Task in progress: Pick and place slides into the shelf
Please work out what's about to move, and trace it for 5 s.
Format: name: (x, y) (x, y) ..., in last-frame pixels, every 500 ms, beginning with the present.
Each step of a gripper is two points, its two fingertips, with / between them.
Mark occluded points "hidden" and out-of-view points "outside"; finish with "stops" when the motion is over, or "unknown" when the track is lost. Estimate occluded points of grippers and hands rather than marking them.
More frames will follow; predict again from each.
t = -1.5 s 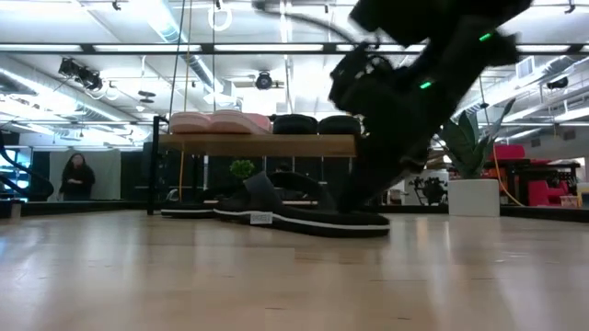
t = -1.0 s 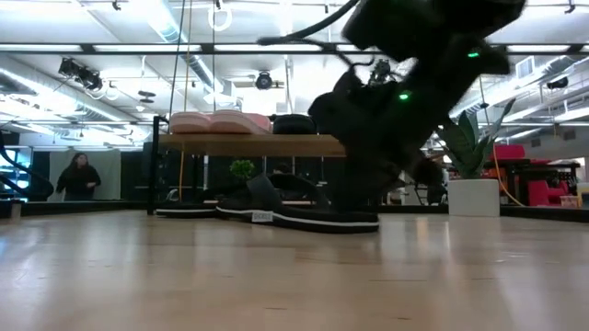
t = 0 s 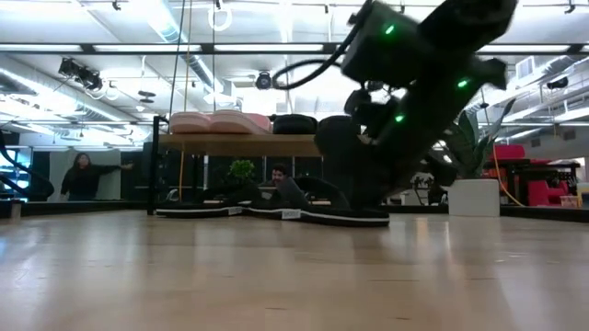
black flip-flop with white stripe: (315, 206) (315, 206) (315, 206) (311, 206) (299, 206) (294, 206) stops
robot's right gripper: (356, 206)/(356, 206) (317, 185)/(317, 185) (359, 204)/(360, 204) (383, 212)/(383, 212) (338, 203)/(338, 203) (303, 191)/(303, 191) (268, 163)/(271, 164) (278, 174)/(284, 175) (269, 169)/(275, 172) (268, 166)/(274, 168) (264, 194)/(270, 194)

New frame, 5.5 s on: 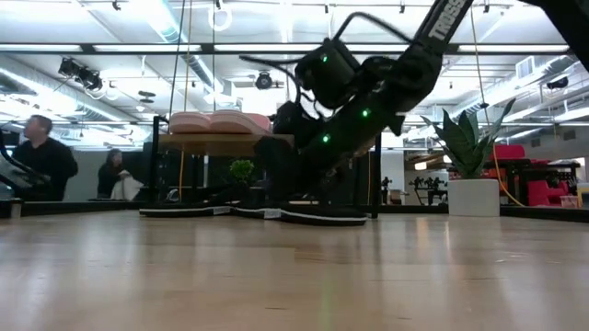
black flip-flop with white stripe: (300, 207) (308, 191) (304, 197) (304, 204) (300, 206) (298, 206) (292, 206) (285, 206) (278, 206) stops
robot's left gripper: outside outside outside outside outside outside outside outside (226, 28)/(227, 26) (290, 105)/(291, 104) (306, 195)/(307, 195)
robot's right gripper: (269, 196)/(270, 196) (292, 174)/(293, 174) (282, 180)/(285, 181) (273, 184)/(281, 185) (307, 186)/(311, 184) (330, 202)/(330, 202) (312, 210)/(312, 210) (276, 189)/(276, 189) (263, 130)/(263, 130) (367, 35)/(368, 35) (398, 45)/(398, 45)

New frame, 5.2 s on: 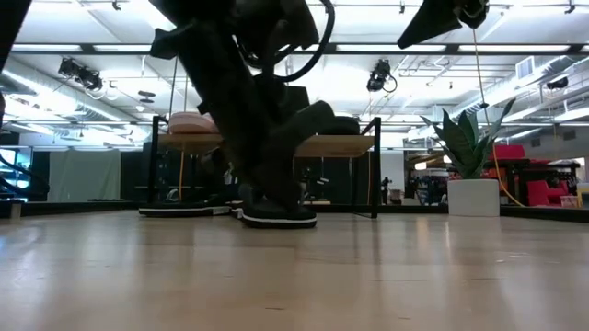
black flip-flop with white stripe: (274, 206) (271, 206) (270, 207) (244, 208) (234, 207) (239, 205) (248, 204) (259, 201) stops
robot's left gripper: (293, 208)/(294, 208) (274, 214)/(275, 214) (267, 219)/(267, 219) (212, 231)/(212, 232) (214, 228)/(215, 228) (221, 219)/(221, 219) (233, 212)/(233, 213) (249, 206)/(250, 206) (265, 149)/(266, 149) outside outside
robot's right gripper: (399, 46)/(399, 46) (401, 46)/(401, 46) (403, 48)/(403, 49) (403, 50)/(404, 50) (404, 51)/(404, 51) (403, 52)/(403, 52) (402, 53)/(402, 53) (401, 56)/(401, 56) (401, 52)/(401, 52) (413, 51)/(413, 51) (470, 7)/(470, 8)

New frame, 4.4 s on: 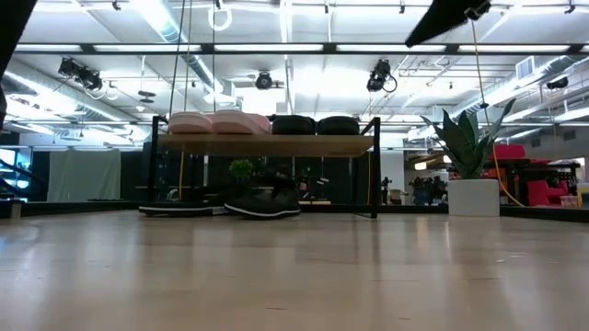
robot's left gripper: (274, 12)/(275, 11) outside outside (148, 37)/(146, 33) (162, 56)/(162, 53) (171, 69)/(170, 65) stops
robot's right gripper: (405, 44)/(405, 44) (458, 7)/(458, 7) (497, 54)/(497, 55) (514, 25)/(513, 26) (524, 50)/(523, 51) (548, 43)/(547, 44) (544, 59)/(543, 60) (570, 29)/(568, 30) outside outside outside

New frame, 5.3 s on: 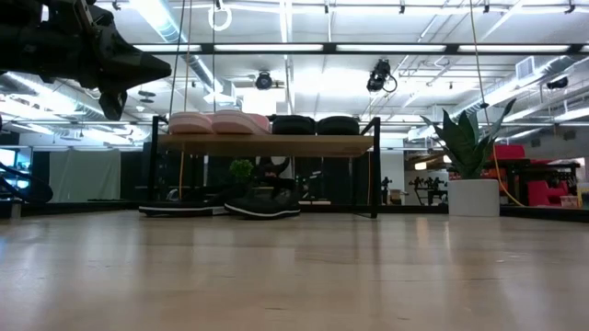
robot's left gripper: (170, 71)/(170, 67) (170, 70)/(170, 68) (171, 71)/(170, 67) (170, 71)/(170, 67) (170, 70)/(170, 68) (171, 72)/(170, 68) (161, 115)/(160, 113) (160, 106)/(160, 104) (155, 69)/(155, 66) (151, 56)/(150, 52) (150, 52)/(149, 49)
robot's right gripper: outside outside (459, 9)/(457, 11) (487, 5)/(485, 6) (489, 28)/(486, 30) (481, 45)/(479, 46) stops

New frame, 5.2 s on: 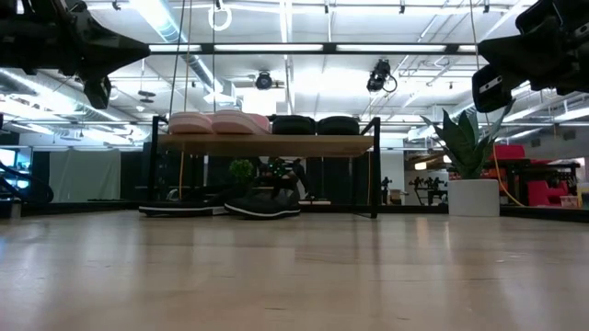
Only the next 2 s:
robot's left gripper: (150, 52)/(149, 49) (149, 71)/(148, 69) (148, 83)/(147, 80) stops

